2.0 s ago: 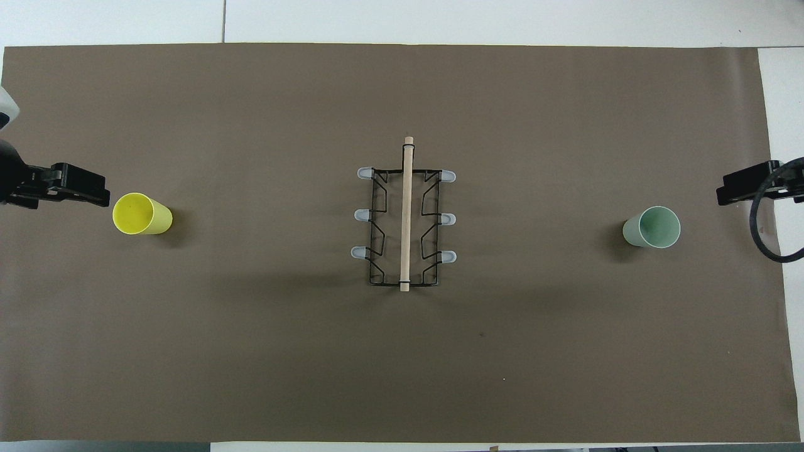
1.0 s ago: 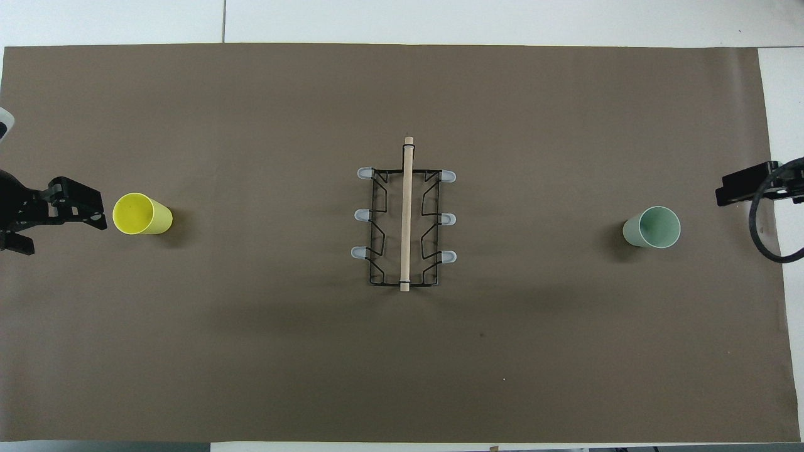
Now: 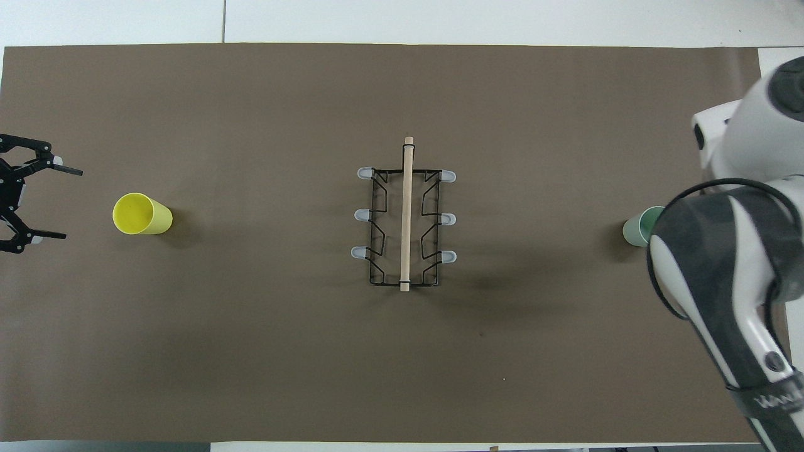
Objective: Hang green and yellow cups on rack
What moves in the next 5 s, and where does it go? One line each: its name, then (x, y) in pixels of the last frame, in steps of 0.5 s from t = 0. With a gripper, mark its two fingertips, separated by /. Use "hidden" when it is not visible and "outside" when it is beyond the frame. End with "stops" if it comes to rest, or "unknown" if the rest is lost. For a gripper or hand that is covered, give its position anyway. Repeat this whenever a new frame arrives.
yellow cup: (142, 215) (142, 215) (142, 215) (142, 215) (144, 213) (156, 204) (155, 182) (221, 184) (299, 219) (312, 236) (327, 244)
green cup: (652, 227) (652, 227) (652, 227) (652, 227) (652, 227) (652, 227) (654, 226) (656, 226) (662, 225) (686, 226) hidden
robot's left gripper: (74, 174)/(60, 232) (62, 176)/(60, 226) (94, 196)/(98, 239) (123, 208)/(134, 249) (143, 200)/(160, 238) (162, 191)/(175, 222) (154, 167)/(164, 197) (213, 157)/(209, 190) (291, 194)/(277, 225) (312, 215)/(296, 247) (325, 220)/(309, 251)
robot's right gripper: (730, 200)/(699, 250) (652, 172)/(647, 224) (601, 188)/(606, 234) (594, 198)/(609, 240) (612, 200)/(628, 242) (615, 205)/(629, 247) (626, 201)/(641, 243) (635, 207)/(648, 249) (649, 205)/(663, 247) (678, 210)/(687, 241) (734, 191)/(729, 225)

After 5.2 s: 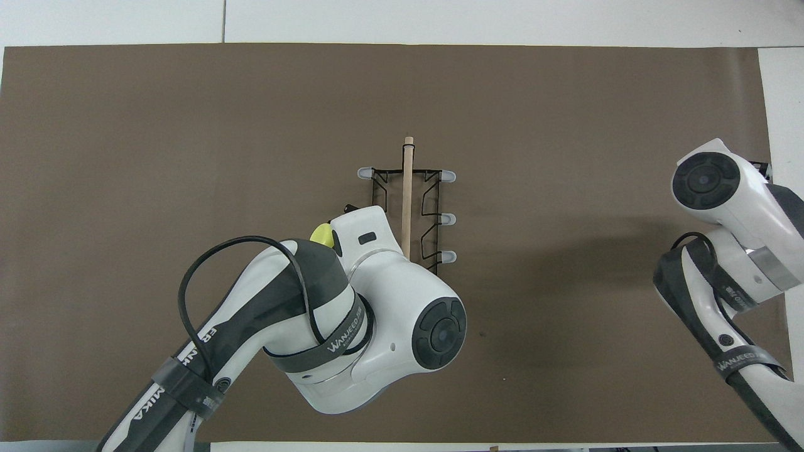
yellow cup: (333, 246) (348, 251) (365, 252) stops
green cup: hidden (764, 202) (752, 203) (695, 200) (605, 199) (524, 206) (475, 226) (460, 243) (453, 250) (448, 257) (445, 266)
robot's left gripper: (332, 222)/(315, 252) (349, 225)/(329, 257) (350, 211)/(325, 262) (276, 189)/(229, 225) (171, 181)/(114, 201) (114, 183)/(51, 197) (75, 189)/(6, 202) (86, 206)/(18, 215) (88, 209)/(21, 218) (84, 202)/(15, 210) (82, 193)/(13, 201)
robot's right gripper: (763, 193)/(751, 228) (783, 186)/(765, 220) (763, 195)/(744, 224) (688, 190)/(675, 220) (584, 189)/(579, 218) (517, 189)/(511, 217) (452, 212)/(443, 244) (452, 223)/(442, 255) (439, 232)/(429, 264) (437, 237)/(427, 267) (439, 245)/(429, 277)

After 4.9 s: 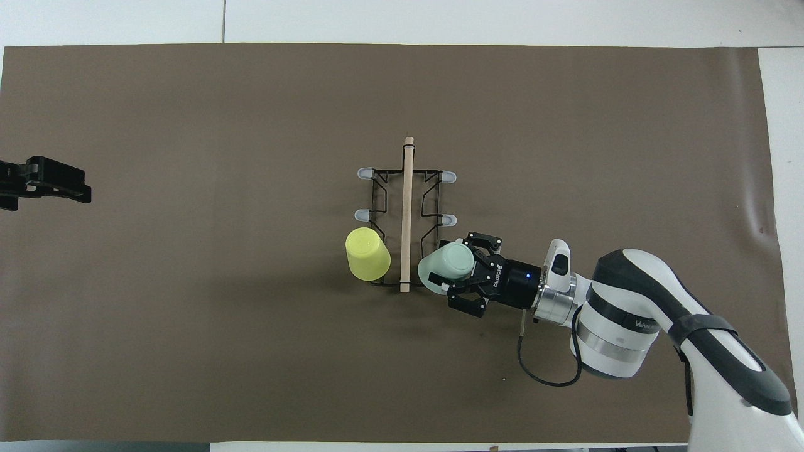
robot's right gripper: (439, 245)/(429, 275) (446, 238)/(433, 281) (527, 226)/(522, 272) (631, 209)/(631, 256) (709, 184)/(694, 221) (745, 175)/(703, 209) (751, 214)/(685, 224) (778, 219)/(710, 223) (780, 215)/(713, 216) (789, 221)/(721, 222) outside/(733, 205)

